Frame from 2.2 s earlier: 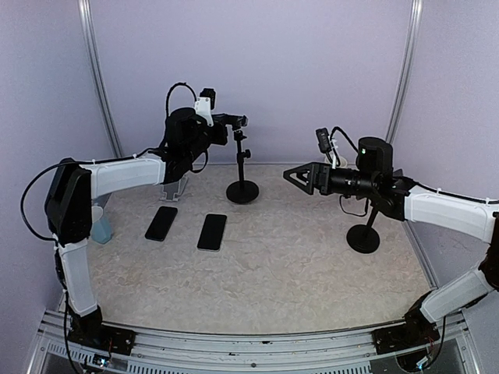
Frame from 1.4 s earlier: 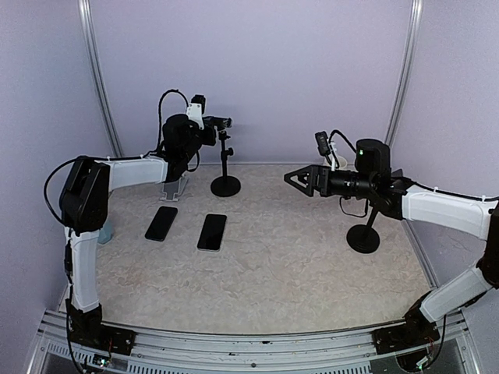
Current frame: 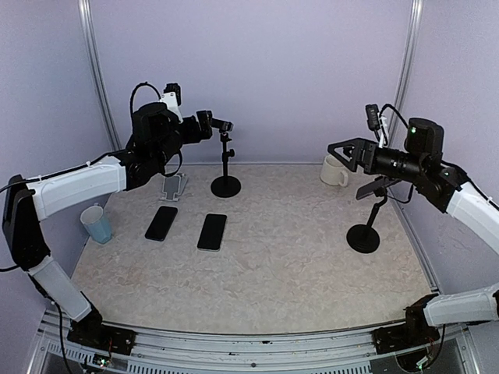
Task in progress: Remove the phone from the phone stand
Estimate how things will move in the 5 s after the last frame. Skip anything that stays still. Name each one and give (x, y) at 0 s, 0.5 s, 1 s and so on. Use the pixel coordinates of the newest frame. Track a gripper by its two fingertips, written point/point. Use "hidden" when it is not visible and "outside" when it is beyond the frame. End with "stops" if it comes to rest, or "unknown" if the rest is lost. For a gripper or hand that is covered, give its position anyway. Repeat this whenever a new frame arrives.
short black phone stand with round base: (369, 221) (369, 221) (369, 221) (369, 221) (369, 221) (369, 220) (368, 218) (367, 216) (354, 212) (328, 207) (304, 210)
black smartphone: (379, 184) (379, 184) (379, 184) (379, 184) (379, 184) (378, 183) (374, 181) (369, 179) (354, 177) (331, 172) (311, 175)
robot's left gripper: (180, 118)/(211, 114) (192, 139)/(224, 136) (191, 143)/(222, 137) (187, 148)/(218, 140) (175, 141)/(206, 130) (170, 146)/(199, 134) (169, 147)/(198, 134) (171, 148)/(199, 136) (181, 149)/(210, 143) (205, 152)/(233, 155) (246, 184)/(272, 196)
robot's right gripper: (329, 148)/(344, 150) (353, 157)/(371, 166) (362, 190)/(382, 206) (369, 189)/(387, 209) (374, 182)/(388, 200) (374, 180)/(385, 196) (377, 187)/(383, 197) (375, 186)/(379, 192) (353, 180)/(358, 184) (333, 175)/(337, 178) (317, 179)/(320, 182)

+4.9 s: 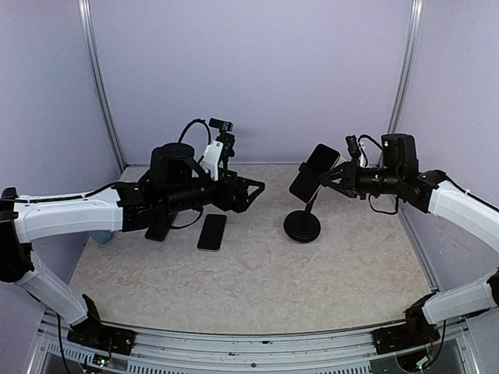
short black phone stand with round base: (307, 208) (291, 220) (284, 227) (281, 228) stops
black smartphone: (314, 173) (298, 185) (290, 192) (286, 193) (283, 195) (282, 195) (281, 196) (280, 196) (278, 196) (276, 196) (285, 202)
robot's left gripper: (237, 175)/(263, 186) (266, 193)/(291, 206) (272, 208)/(297, 221) (275, 208)/(295, 217) (272, 209)/(293, 217) (272, 209)/(292, 217) (271, 209)/(291, 217) (271, 209)/(291, 217) (268, 209)/(289, 215) (266, 209)/(285, 214) (277, 215)/(291, 221)
robot's right gripper: (320, 178)/(324, 181) (304, 191)/(307, 193) (296, 198)/(298, 200) (293, 201)/(296, 203) (295, 195)/(303, 200) (293, 201)/(298, 205) stops

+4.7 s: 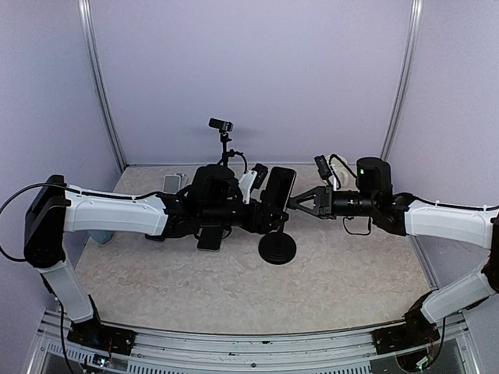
short black phone stand with round base: (279, 229) (281, 230) (281, 226) (282, 203) (276, 174) stops
black smartphone: (276, 196) (289, 205) (276, 189) (230, 181) (217, 189) (218, 196) (230, 206) (263, 218) (279, 225) (283, 231) (283, 231)
robot's left gripper: (268, 210)/(285, 215) (285, 220)/(298, 228) (276, 199)/(287, 210) (227, 197)/(243, 203) (215, 201)/(232, 206) (214, 208)/(232, 213) (223, 216)/(243, 221) (252, 233)/(274, 236) (267, 240)/(289, 240) stops
robot's right gripper: (292, 202)/(294, 204) (295, 201)/(297, 202) (295, 197)/(298, 199) (291, 168)/(294, 171) (284, 142)/(286, 144) (285, 142)/(287, 145) (282, 136)/(294, 145) (313, 135)/(328, 145) (321, 168)/(337, 176) (320, 179)/(336, 186) (320, 181)/(336, 188)

